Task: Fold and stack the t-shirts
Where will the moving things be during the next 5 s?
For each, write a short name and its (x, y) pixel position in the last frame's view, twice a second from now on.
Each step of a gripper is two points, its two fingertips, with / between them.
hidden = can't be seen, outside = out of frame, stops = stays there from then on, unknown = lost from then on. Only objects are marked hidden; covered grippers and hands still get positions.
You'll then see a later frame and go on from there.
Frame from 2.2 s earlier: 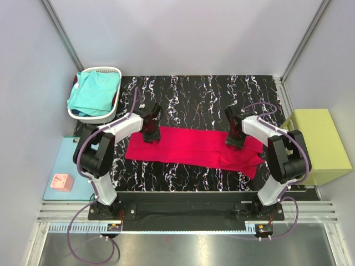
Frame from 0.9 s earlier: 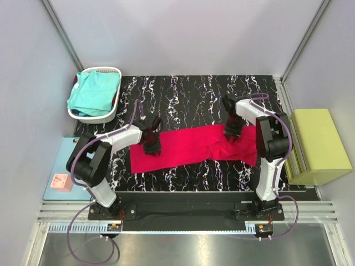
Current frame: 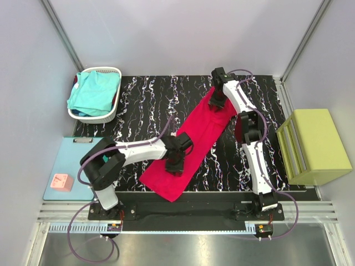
robot's left gripper: (176, 175)/(180, 175) (189, 177)/(194, 178) (199, 176)/(204, 177) (192, 162)/(200, 164) (177, 123)/(189, 124) (183, 125)/(193, 126) (185, 118)/(193, 118) (187, 115)/(195, 115) (179, 114)/(188, 113) (175, 134)/(187, 135) (172, 145)/(182, 147)
robot's right gripper: (211, 110)/(216, 112) (204, 108)/(210, 110) (191, 107)/(198, 109) (191, 98)/(206, 103) (208, 89)/(227, 95) (217, 125)/(233, 130) (213, 140)/(229, 144) (216, 143)/(232, 148) (214, 143)/(230, 148) (203, 143)/(211, 145) (198, 143)/(204, 145)

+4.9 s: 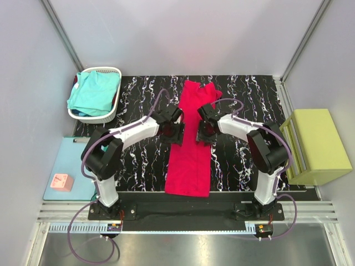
red t-shirt: (193, 139) (194, 138) (195, 134) stops
robot's left gripper: (171, 144)/(181, 145) (174, 146)/(184, 147) (180, 140)/(190, 141) (168, 144)/(179, 145) (168, 171)/(179, 174) (171, 177)/(181, 180) (170, 176)/(181, 178) (169, 180)/(179, 182) stops
robot's right gripper: (198, 144)/(205, 146) (197, 141)/(204, 143) (200, 136)/(209, 139) (203, 142)/(216, 145) (212, 175)/(216, 176) (209, 184)/(216, 185) (213, 181)/(221, 183) (215, 185)/(223, 187) (213, 186)/(222, 188) (214, 187)/(217, 188) (210, 189)/(210, 189)

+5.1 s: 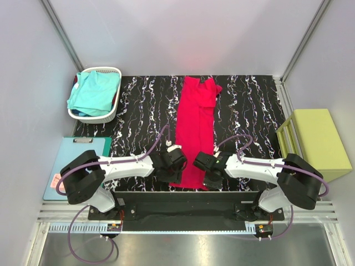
robot's left gripper: (170, 181)/(180, 182) (170, 182)/(180, 183) (161, 182)/(171, 183) (163, 180)/(172, 181) (168, 179)/(174, 179) (172, 179)/(173, 179) (166, 180)/(173, 181) (168, 182)/(171, 182) (168, 183)/(170, 183) (169, 183)/(169, 183) (173, 177)/(173, 177)
robot's right gripper: (210, 189)/(210, 189) (210, 189)/(210, 189) (210, 189)/(210, 189) (210, 189)/(210, 189) (210, 189)/(210, 189) (210, 189)/(210, 189) (210, 189)/(210, 189) (210, 188)/(210, 188) (210, 188)/(210, 188) (210, 188)/(210, 188) (219, 185)/(219, 185)

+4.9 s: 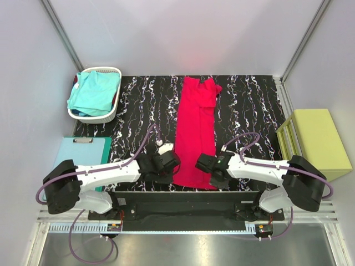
red t-shirt: (196, 132) (197, 131) (197, 128) (197, 121) (198, 119) (199, 116) (199, 114) stops
robot's left gripper: (171, 180)/(171, 180) (173, 174)/(173, 174) (174, 167)/(174, 167) (172, 152)/(172, 152) (175, 141)/(175, 141) (177, 126)/(177, 126) (178, 120)/(178, 120) (182, 109)/(182, 109) (183, 110)/(183, 110) (179, 112)/(183, 111) (178, 119)/(185, 118)
robot's right gripper: (219, 187)/(219, 187) (220, 182)/(220, 182) (221, 174)/(221, 174) (224, 160)/(224, 160) (226, 147)/(226, 147) (224, 132)/(224, 132) (220, 123)/(220, 123) (217, 118)/(217, 118) (219, 112)/(219, 112) (217, 114)/(220, 115) (211, 124)/(222, 126)

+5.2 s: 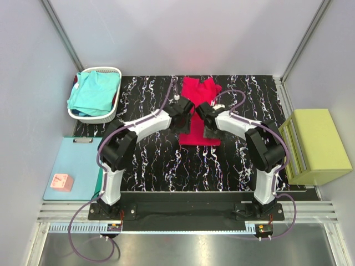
red t-shirt: (200, 112) (200, 113) (199, 122) (198, 133) (197, 140) stops
robot's left gripper: (180, 132)/(187, 133) (181, 137)/(187, 137) (180, 153)/(185, 153) (178, 171)/(183, 172) (175, 166)/(182, 167) (173, 174)/(180, 175) (176, 174)/(183, 175) (176, 177)/(183, 178) (176, 178)/(183, 180) (177, 180)/(182, 181) (178, 178)/(184, 179)
robot's right gripper: (211, 138)/(221, 139) (211, 140)/(220, 141) (211, 150)/(221, 152) (214, 168)/(224, 170) (214, 160)/(225, 163) (224, 172)/(233, 176) (221, 175)/(231, 178) (219, 177)/(229, 180) stops

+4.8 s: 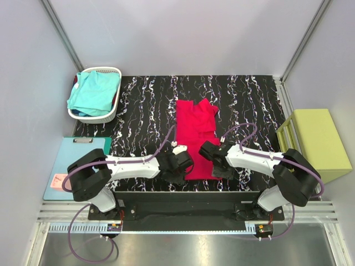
robot's left gripper: (177, 180)/(183, 181) (178, 177)/(184, 178) (179, 177)/(183, 178) (180, 178)/(181, 178) (172, 180)/(178, 181) stops
robot's right gripper: (219, 177)/(228, 179) (219, 177)/(228, 179) (219, 177)/(229, 179) (223, 178)/(223, 178) (222, 178)/(223, 179) (218, 177)/(228, 179) (218, 172)/(228, 175) (217, 174)/(227, 176) (215, 177)/(225, 179) (216, 177)/(218, 178) (216, 178)/(217, 178)

